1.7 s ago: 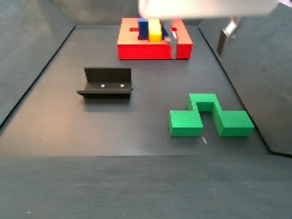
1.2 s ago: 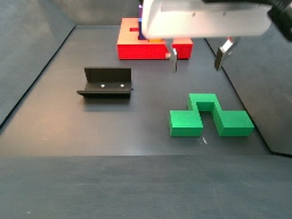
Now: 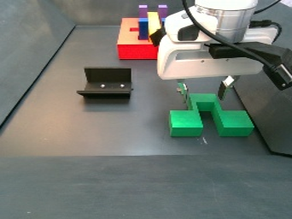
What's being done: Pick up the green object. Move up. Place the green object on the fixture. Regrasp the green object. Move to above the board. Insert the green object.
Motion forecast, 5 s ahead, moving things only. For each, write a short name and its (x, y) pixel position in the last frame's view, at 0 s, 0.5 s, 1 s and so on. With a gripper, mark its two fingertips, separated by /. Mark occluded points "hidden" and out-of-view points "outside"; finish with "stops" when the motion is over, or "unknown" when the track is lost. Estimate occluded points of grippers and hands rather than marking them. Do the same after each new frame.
green arch-shaped block: (210, 116) (210, 116) (210, 116) (210, 116) (209, 115) (207, 115) (204, 112) (206, 101) (199, 92) (179, 85) (159, 79)
gripper: (182, 99)/(217, 97) (182, 99)/(217, 98) (182, 101)/(217, 101) (182, 102)/(217, 102) (191, 102)/(207, 101) (190, 101)/(205, 101) (187, 99)/(203, 99) (190, 84)/(206, 84) (180, 77)/(197, 78) (162, 65)/(179, 67) (147, 60)/(165, 61)

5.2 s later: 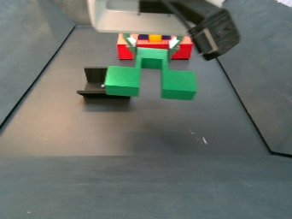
green arch-shaped block: (151, 76) (131, 67) (117, 59) (105, 61) (99, 66) (99, 68) (99, 71) (100, 72) (101, 72) (103, 73) (104, 74)
gripper: (141, 58)/(158, 59) (124, 48)/(141, 49) (110, 38)/(127, 40) (99, 41)/(116, 43) (92, 49)/(107, 50) (92, 51)/(107, 52) (93, 53)/(108, 55) (95, 55)/(110, 56) (97, 56)/(111, 57) (98, 56)/(112, 57) (88, 55)/(121, 58)

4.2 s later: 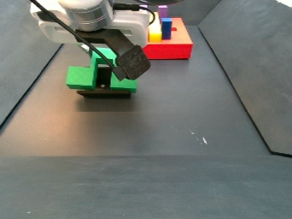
gripper: (97, 56)/(112, 57) (92, 56)/(118, 58) (84, 51)/(117, 55) (72, 29)/(110, 36) (66, 17)/(106, 28) (59, 19)/(101, 29) (57, 18)/(99, 25) (58, 16)/(98, 19) (67, 18)/(106, 18) (77, 27)/(113, 25) (78, 38)/(112, 36)

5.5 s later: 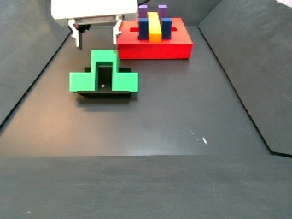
green arch-shaped block: (104, 74) (104, 74) (104, 74) (104, 74) (104, 74) (103, 73) (103, 71) (103, 69) (100, 56) hidden hidden
gripper: (80, 48)/(114, 46) (88, 53)/(121, 51) (89, 60)/(121, 57) (88, 63)/(120, 61) (87, 63)/(119, 61) (96, 61)/(110, 61) (98, 61)/(112, 60) (96, 58)/(110, 57) (94, 51)/(109, 51) outside outside

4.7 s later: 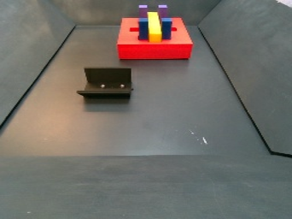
green arch-shaped block: hidden hidden hidden hidden hidden hidden (146, 1) (152, 5) (154, 9) (155, 12) (154, 14)
gripper: outside outside outside outside outside outside outside outside outside outside (148, 5)/(159, 5)

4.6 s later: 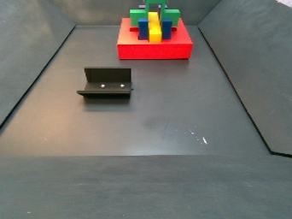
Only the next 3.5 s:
green arch-shaped block: (155, 13) (154, 15) (153, 16) (153, 18) (154, 18) (154, 21) (153, 26) (153, 29)
gripper: (148, 0)/(159, 1) (148, 5)/(159, 5) (146, 5)/(158, 5) (146, 6)/(157, 6) (147, 7)/(158, 8) (146, 9)/(157, 9) (146, 18)/(157, 18) (146, 20)/(156, 20)

